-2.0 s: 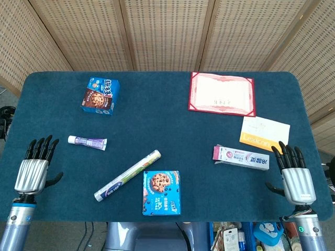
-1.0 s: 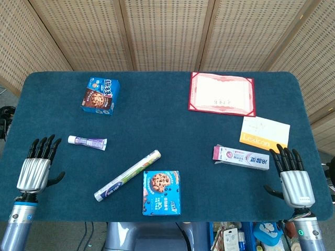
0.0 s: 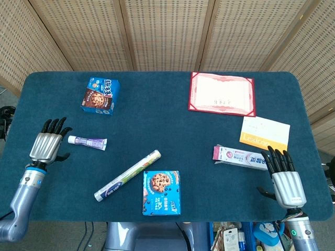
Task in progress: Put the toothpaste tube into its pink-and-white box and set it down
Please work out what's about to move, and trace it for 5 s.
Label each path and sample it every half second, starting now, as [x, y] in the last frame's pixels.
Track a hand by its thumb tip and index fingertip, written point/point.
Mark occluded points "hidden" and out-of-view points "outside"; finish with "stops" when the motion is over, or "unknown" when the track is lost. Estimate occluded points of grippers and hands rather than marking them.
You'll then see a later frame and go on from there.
purple toothpaste tube: [87, 142] [87, 142] [87, 142] [87, 142] [87, 142] [88, 142] [91, 142] [94, 137] [94, 132] [99, 129] [105, 129]
left robot hand: [69, 154]/[72, 129] [65, 144]/[67, 125] [70, 145]/[73, 128] [75, 146]/[79, 130] [78, 148]/[81, 133] [81, 148]/[83, 135] [83, 147]/[84, 136] [86, 142]/[87, 132] [90, 138]/[89, 128] [95, 135]/[93, 127] [100, 135]/[97, 127]
right robot hand: [258, 188]/[262, 152] [257, 187]/[261, 151] [258, 186]/[263, 150] [260, 185]/[266, 150] [261, 185]/[267, 149] [260, 185]/[267, 149] [260, 185]/[266, 149] [260, 185]/[266, 149] [258, 185]/[265, 149] [252, 185]/[257, 150] [245, 181]/[247, 146]

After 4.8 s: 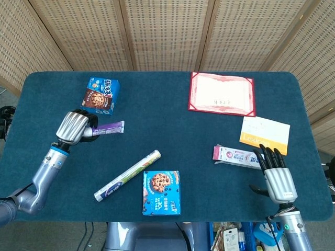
purple toothpaste tube: [103, 129] [107, 130] [103, 128] [105, 129] [105, 130] [105, 130] [106, 131] [111, 132] [124, 136] [138, 144] [143, 146]
pink-and-white toothpaste box: [241, 157] [241, 157] [241, 157] [241, 157] [241, 157] [240, 159] [239, 160] [228, 158] [215, 159] [204, 159] [202, 158]
left robot hand: [98, 135]/[96, 127] [102, 135]/[99, 128] [97, 134]/[95, 125] [99, 135]/[97, 127] [100, 136]/[98, 128] [100, 136]/[97, 128] [101, 136]/[98, 129] [106, 137]/[103, 130] [118, 142]/[115, 134] [131, 149]/[128, 140] [136, 151]/[133, 143]
right robot hand: [250, 186]/[254, 150] [237, 175]/[236, 140] [239, 169]/[236, 135] [243, 172]/[241, 141] [247, 172]/[246, 143] [243, 170]/[246, 151] [241, 169]/[245, 153] [230, 168]/[235, 151] [217, 168]/[220, 151] [206, 169]/[210, 151] [203, 168]/[208, 151]

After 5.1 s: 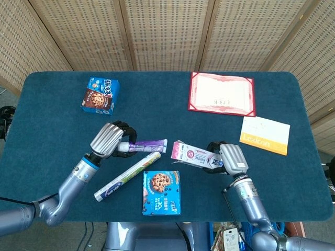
purple toothpaste tube: [143, 146] [148, 148] [150, 149] [146, 149] [149, 150] [151, 148] [154, 150] [157, 152] [163, 154] [170, 156] [173, 156]
pink-and-white toothpaste box: [202, 158] [202, 158] [202, 158] [203, 156] [203, 158] [203, 158] [201, 158] [199, 159] [197, 160] [194, 160] [192, 159]
left robot hand: [137, 152]/[133, 143] [140, 153]/[137, 145] [143, 154]/[140, 146] [139, 153]/[136, 145] [142, 154]/[139, 146] [145, 154]/[142, 145] [147, 155]/[144, 147] [151, 157]/[148, 149] [155, 159]/[153, 150] [162, 162]/[161, 151] [165, 162]/[168, 145]
right robot hand: [203, 168]/[207, 151] [202, 168]/[207, 151] [202, 168]/[206, 151] [203, 167]/[207, 149] [202, 168]/[207, 149] [202, 168]/[206, 150] [201, 169]/[206, 151] [200, 170]/[204, 151] [197, 171]/[201, 152] [194, 171]/[198, 152] [192, 170]/[195, 150]

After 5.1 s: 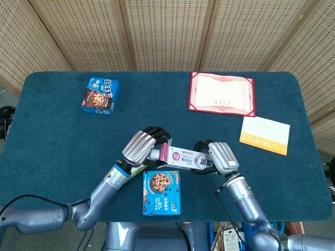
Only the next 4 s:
pink-and-white toothpaste box: [192, 159] [189, 157] [194, 152] [214, 147] [224, 146] [237, 159] [241, 164] [239, 167] [238, 167]
left robot hand: [165, 162]/[169, 143] [166, 161]/[167, 142] [158, 153]/[159, 141] [128, 143]/[128, 130] [116, 142]/[115, 130] [107, 145]/[106, 133] [99, 145]/[97, 133] [93, 145]/[91, 134] [83, 158]/[84, 134]
right robot hand: [191, 169]/[195, 150] [193, 167]/[196, 149] [197, 164]/[203, 144] [214, 158]/[222, 139] [225, 158]/[233, 140] [237, 169]/[243, 151] [242, 174]/[248, 156] [243, 176]/[247, 149] [249, 174]/[252, 142]

